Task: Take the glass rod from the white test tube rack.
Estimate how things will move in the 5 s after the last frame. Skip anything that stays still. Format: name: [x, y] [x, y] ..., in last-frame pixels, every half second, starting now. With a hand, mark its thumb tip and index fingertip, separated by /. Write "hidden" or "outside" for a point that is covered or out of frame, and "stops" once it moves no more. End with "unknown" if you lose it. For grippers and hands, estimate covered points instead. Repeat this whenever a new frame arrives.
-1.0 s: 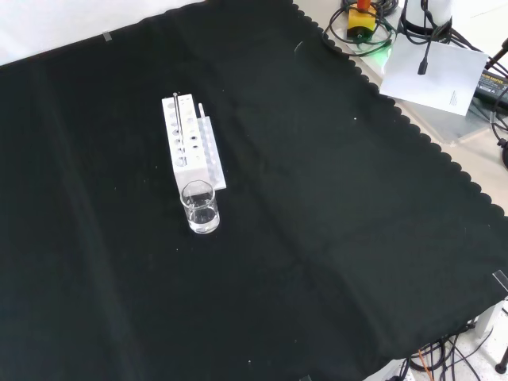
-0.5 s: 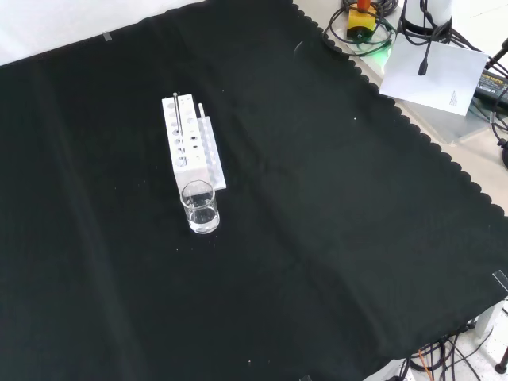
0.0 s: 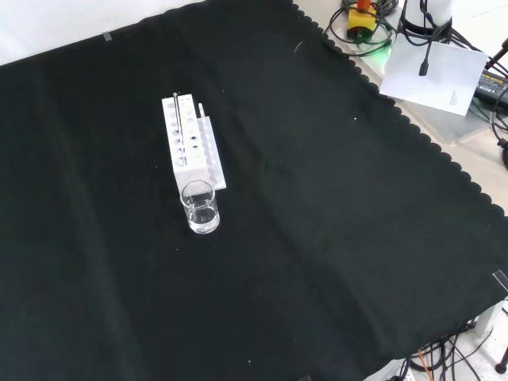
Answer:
white robot hand: outside outside outside [209, 38]/[148, 23] [202, 57]/[141, 47] [199, 72]/[141, 66] [198, 85]/[142, 83] [198, 94]/[147, 98] [198, 97]/[155, 106] [196, 98]/[163, 106] [195, 102]/[166, 110]

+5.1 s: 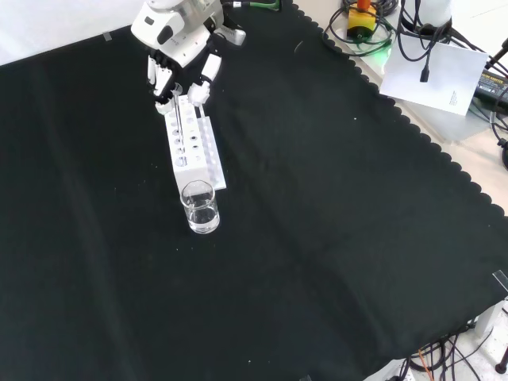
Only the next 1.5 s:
white robot hand: [195, 102]/[166, 111] [192, 104]/[169, 112] [189, 105]/[172, 112] [186, 106]/[175, 113]

